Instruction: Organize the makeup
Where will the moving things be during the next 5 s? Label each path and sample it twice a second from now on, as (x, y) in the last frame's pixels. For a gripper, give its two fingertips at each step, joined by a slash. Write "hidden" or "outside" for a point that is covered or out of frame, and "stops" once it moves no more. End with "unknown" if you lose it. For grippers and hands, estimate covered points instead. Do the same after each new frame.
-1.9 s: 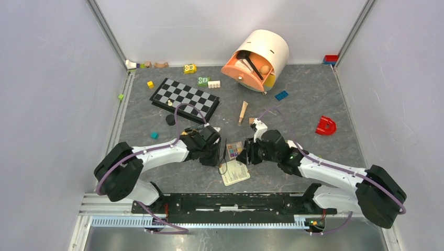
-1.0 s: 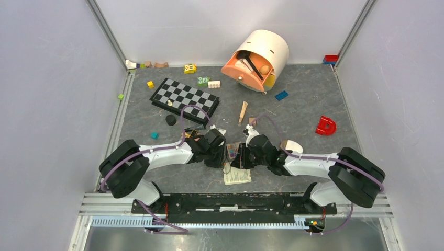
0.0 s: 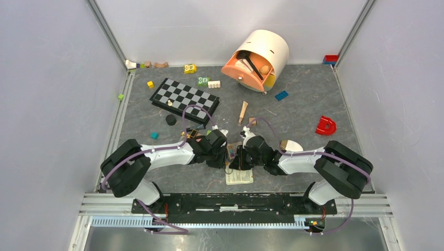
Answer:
thin black loop tool: (228, 158) (221, 157) (218, 133) (246, 75) (250, 65) stops
robot's left gripper: (224, 167)/(225, 167) (211, 156)/(216, 156) (198, 148)/(209, 148) (193, 142)/(207, 143) (189, 141)/(204, 143) (189, 141)/(204, 144) (189, 142)/(204, 144) (189, 142)/(205, 144) (192, 139)/(208, 141) (194, 138)/(210, 140) (196, 128)/(212, 129)
robot's right gripper: (230, 166)/(230, 166) (225, 162)/(225, 162) (225, 138)/(225, 138) (254, 90)/(254, 90) (261, 71)/(261, 71) (263, 66)/(263, 66) (260, 70)/(262, 69) (258, 68)/(263, 66) (273, 81)/(278, 79) (285, 110)/(291, 109) (285, 125)/(291, 124)

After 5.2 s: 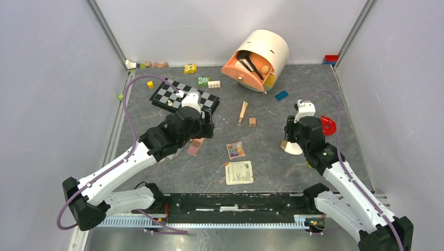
gold and black lipstick: hidden hidden hidden hidden (190, 136) (192, 136) (196, 137) (201, 136) stops
robot's left gripper: (196, 124)/(213, 125) (194, 126)/(212, 127) (192, 137)/(210, 138) (182, 135)/(199, 132) (174, 136)/(189, 130) (179, 137)/(193, 131) (194, 134)/(208, 130) (190, 128)/(206, 125) (174, 122)/(191, 116) (189, 109)/(205, 106) (215, 99)/(230, 97)
robot's right gripper: (286, 127)/(292, 127) (287, 129)/(294, 129) (267, 132)/(273, 130) (260, 136)/(266, 134) (261, 139)/(267, 137) (261, 139)/(267, 137) (261, 139)/(267, 137) (262, 140)/(268, 138) (262, 141)/(268, 139) (263, 141)/(269, 139) (269, 139)/(276, 138)

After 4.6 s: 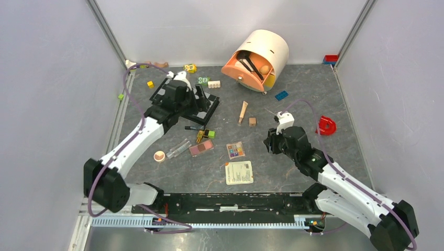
peach organizer drawer: (246, 71) (246, 71) (247, 71) (250, 70) (253, 68) (255, 66) (258, 64) stops
robot's left gripper: (195, 106)/(210, 103) (220, 94)/(235, 92) (226, 89)/(240, 88) (233, 80)/(247, 79) (239, 76)/(252, 75) (242, 72)/(255, 71) (245, 68)/(258, 66) (245, 66)/(261, 64) (246, 67)/(261, 65) stops
robot's right gripper: (264, 141)/(271, 139) (270, 140)/(278, 138) (275, 141)/(285, 140) (276, 142)/(286, 141) (277, 143)/(286, 141) (278, 145)/(287, 143) (280, 145)/(289, 144) stops

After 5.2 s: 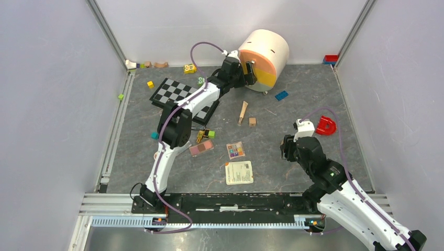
cream rounded makeup organizer: (264, 60) (264, 60) (264, 60) (264, 60) (262, 60) (259, 62) (257, 64) stops
peach organizer drawer: (259, 62) (259, 62) (258, 61) (258, 61) (256, 61) (253, 63) (251, 66) stops
yellow organizer drawer: (259, 76) (259, 76) (259, 76) (259, 76) (256, 77) (251, 80) (249, 84) (249, 86) (248, 87) stops
robot's left gripper: (241, 82)/(256, 79) (245, 77)/(258, 75) (247, 77)/(256, 74) (252, 76)/(255, 74) (250, 80)/(252, 79) (244, 87)/(247, 87) (243, 92)/(246, 91) (244, 94)/(247, 94) (242, 100)/(245, 99) stops

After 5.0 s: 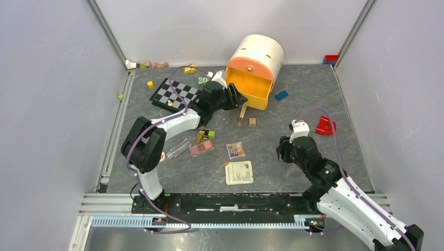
beige makeup tube: (243, 112) (243, 112) (243, 112) (243, 112) (243, 112) (243, 112) (243, 112) (240, 115) (237, 121) (230, 124) (227, 111)
robot's left gripper: (239, 101)/(247, 100) (231, 109)/(242, 108) (231, 117)/(242, 118) (234, 118)/(244, 119) (235, 116)/(245, 116) (237, 117)/(247, 117) (237, 117)/(245, 118) (239, 118)/(242, 119) (233, 128)/(236, 129) (227, 134)/(230, 134) (219, 123)/(222, 124)

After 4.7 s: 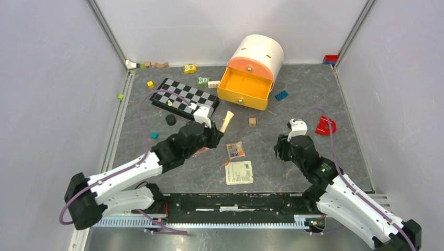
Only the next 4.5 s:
beige makeup tube: (226, 123) (227, 101) (230, 91) (234, 81) (237, 79) (237, 81) stops
robot's left gripper: (220, 132)/(222, 133) (221, 110)/(224, 111) (223, 91)/(226, 90) (230, 85)/(233, 85) (234, 84)/(236, 83) (235, 86)/(238, 86) (234, 86)/(237, 86) (233, 86)/(239, 85) (233, 75)/(240, 74) (198, 74)/(215, 72)

